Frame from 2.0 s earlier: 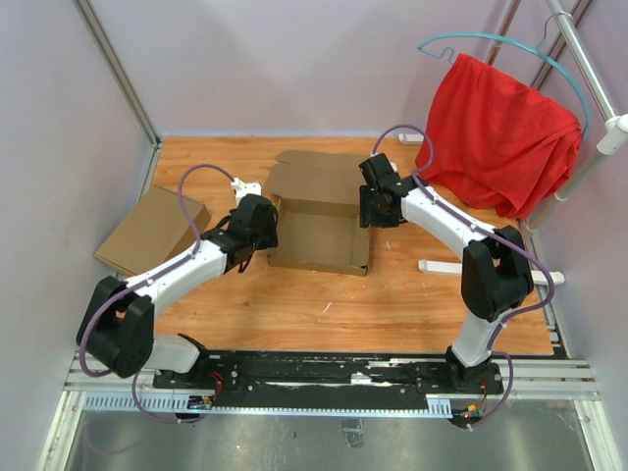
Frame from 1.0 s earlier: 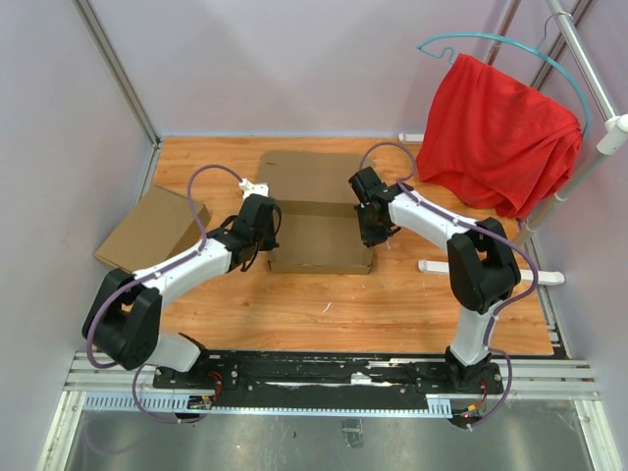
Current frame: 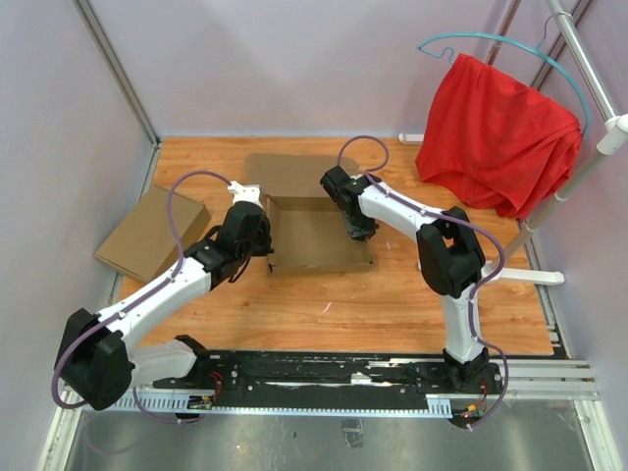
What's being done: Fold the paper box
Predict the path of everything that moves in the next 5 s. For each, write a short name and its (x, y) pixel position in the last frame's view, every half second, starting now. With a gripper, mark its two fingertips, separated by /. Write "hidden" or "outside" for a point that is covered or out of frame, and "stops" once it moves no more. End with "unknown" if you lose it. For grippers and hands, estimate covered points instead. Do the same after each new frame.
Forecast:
brown cardboard box with hinged lid: (313, 215) (311, 213) (319, 226) (317, 227) (314, 228) (312, 229) (314, 228) (316, 229) (316, 233) stops
robot's left gripper: (269, 238)/(270, 238) (268, 236)/(269, 236) (267, 244)/(268, 244) (264, 251)/(265, 251) (265, 252)/(266, 252) (264, 254)/(265, 254) (265, 252)/(266, 252) (265, 257)/(266, 257) (267, 262)/(268, 262) (253, 270)/(281, 264) (265, 265)/(276, 264)
robot's right gripper: (365, 238)/(370, 237) (360, 235)/(365, 234) (356, 232)/(377, 228) (359, 245)/(376, 243) (357, 248)/(364, 247) (364, 244)/(367, 243) (363, 246)/(372, 244) (361, 242)/(372, 239) (362, 248)/(376, 244) (367, 235)/(383, 233) (368, 249)/(383, 247)

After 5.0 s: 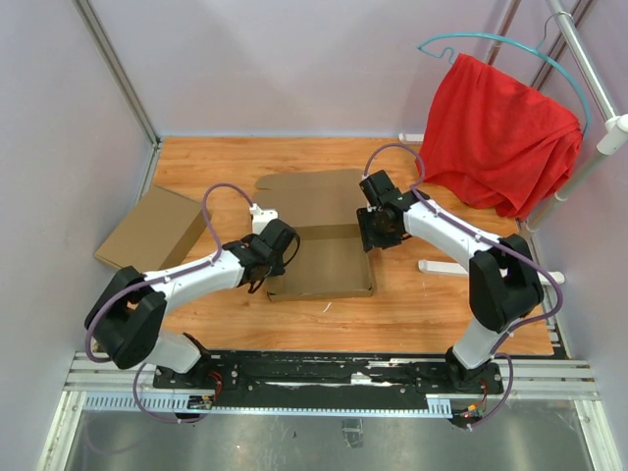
robot's left gripper: (265, 265)/(276, 264) (271, 262)/(276, 262) (272, 261)/(275, 261) (263, 264)/(277, 265) (260, 252)/(285, 252) (238, 195)/(262, 186) (239, 217)/(259, 208) (244, 213)/(264, 204) (249, 206)/(267, 199) (253, 201)/(270, 194) (264, 195)/(281, 189)
robot's right gripper: (368, 249)/(383, 247) (367, 260)/(380, 257) (363, 259)/(377, 256) (364, 259)/(377, 256) (365, 255)/(381, 252) (370, 172)/(396, 174) (367, 190)/(389, 195) (360, 195)/(380, 200) (357, 197)/(376, 201) (355, 193)/(374, 196) (344, 187)/(363, 189)

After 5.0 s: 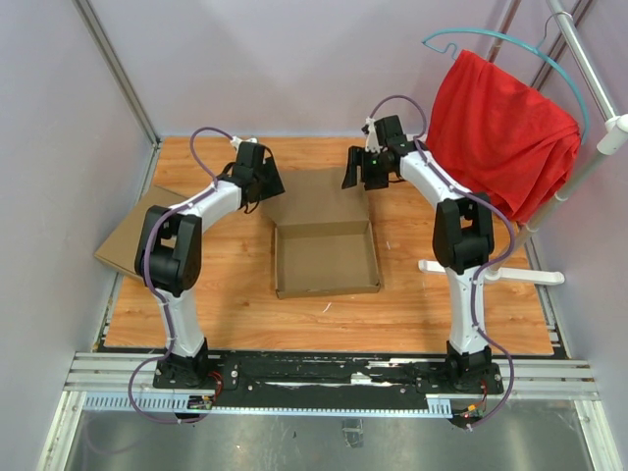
robot's left gripper: (265, 194)/(282, 189) (278, 190)/(294, 184) (285, 195)/(302, 191) (289, 199)/(305, 195) (281, 199)/(299, 196) (263, 199)/(281, 195) (261, 190)/(279, 186) (251, 181)/(270, 176) (231, 187)/(248, 179) (228, 170)/(246, 165) (259, 144)/(278, 152)
robot's right gripper: (343, 187)/(363, 189) (335, 194)/(354, 194) (335, 197)/(354, 197) (333, 200)/(351, 199) (342, 200)/(362, 198) (346, 192)/(366, 189) (353, 191)/(354, 191) (359, 189)/(359, 189) (371, 168)/(371, 168) (372, 174)/(373, 174) (365, 182)/(366, 182)

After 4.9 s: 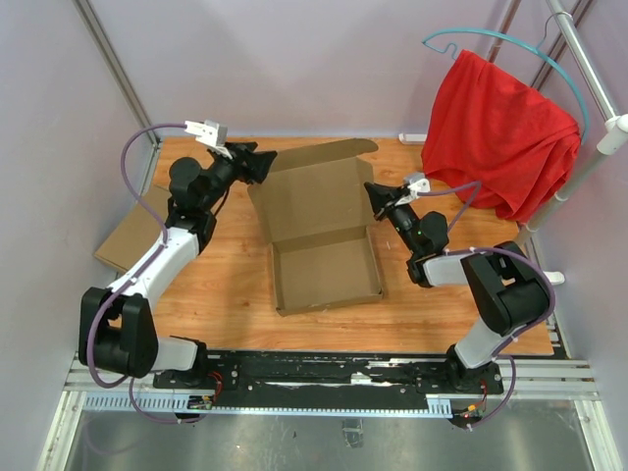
brown cardboard box with hinged lid: (320, 228) (317, 231) (321, 234) (334, 214) (331, 203) (327, 219) (326, 224) (329, 221) (341, 224) (334, 223) (329, 225)
robot's left gripper: (256, 144)/(275, 151) (281, 143)/(294, 157) (293, 166)/(298, 171) (302, 162)/(302, 162) (317, 151)/(317, 151) (317, 171)/(317, 171) (316, 178)/(316, 178) (318, 177)/(318, 178) (337, 201)/(337, 201) (328, 194)/(328, 195) (326, 196)/(326, 196)
robot's right gripper: (366, 182)/(366, 182) (362, 183)/(363, 183) (364, 186)/(364, 185) (356, 180)/(378, 170) (395, 179)/(414, 179) (408, 199)/(412, 200) (377, 203)/(380, 203) (369, 201)/(372, 201) (387, 219)/(390, 219) (409, 204)/(428, 204) (390, 199)/(412, 189)

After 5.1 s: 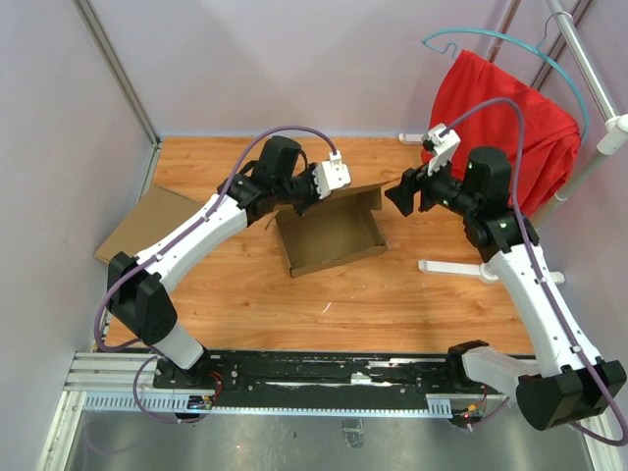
brown cardboard box with hinged lid: (329, 226) (329, 231) (329, 233) (326, 230) (327, 223) (328, 214) (334, 205) (333, 208) stops
robot's left gripper: (326, 198)/(326, 199) (327, 200)/(327, 200) (325, 201)/(325, 202) (320, 188)/(325, 201) (293, 165)/(307, 174) (220, 146)/(249, 142) (218, 181)/(231, 176) (259, 170)/(263, 168) (276, 176)/(279, 175) (282, 183)/(285, 182) (284, 188)/(286, 188)
robot's right gripper: (386, 191)/(408, 176) (353, 207)/(361, 187) (353, 205)/(357, 192) (353, 199)/(354, 197) (350, 180)/(350, 179) (357, 172)/(357, 171) (366, 165)/(366, 164) (363, 166)/(363, 165) stops

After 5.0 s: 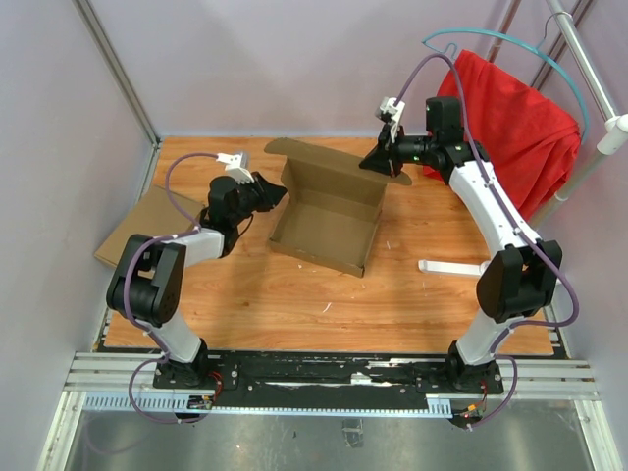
brown cardboard box with hinged lid: (329, 207) (336, 218) (327, 228) (328, 233) (327, 236) (330, 236) (331, 235) (327, 230) (317, 221) (312, 219) (315, 215)
robot's left gripper: (284, 189)/(286, 189) (261, 204)/(262, 204) (229, 206)/(233, 204) (253, 190)/(257, 189) (285, 202)/(289, 202) (284, 219)/(290, 219) (286, 219)/(292, 218) (289, 219)/(295, 219) (288, 219)/(294, 219) (252, 216)/(273, 211) (265, 221)/(281, 218)
robot's right gripper: (360, 165)/(361, 164) (355, 197)/(355, 196) (348, 259)/(356, 238) (338, 242)/(354, 224) (334, 242)/(344, 236) (340, 239)/(360, 231) (366, 235)/(390, 237) (359, 241)/(382, 244) (340, 214)/(362, 216) stops

